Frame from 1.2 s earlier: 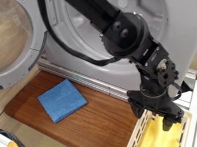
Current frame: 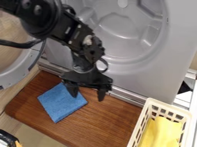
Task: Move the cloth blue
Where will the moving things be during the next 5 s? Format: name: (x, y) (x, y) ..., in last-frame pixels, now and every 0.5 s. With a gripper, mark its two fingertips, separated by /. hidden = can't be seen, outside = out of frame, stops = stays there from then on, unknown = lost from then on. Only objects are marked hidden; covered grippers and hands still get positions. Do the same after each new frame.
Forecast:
blue cloth: (62, 101) (62, 101) (63, 101) (64, 102) (65, 102) (72, 100) (81, 91) (95, 66) (108, 50) (119, 40) (121, 43)
black robot gripper: (74, 97)/(100, 101) (61, 103)/(85, 103) (55, 106)/(75, 105) (60, 108)/(72, 107) (64, 109)/(70, 109) (70, 106)/(76, 106) (77, 97)/(83, 97) (89, 73)/(96, 73) (103, 55)/(109, 55) (115, 43)/(120, 43) (113, 45)/(124, 44)

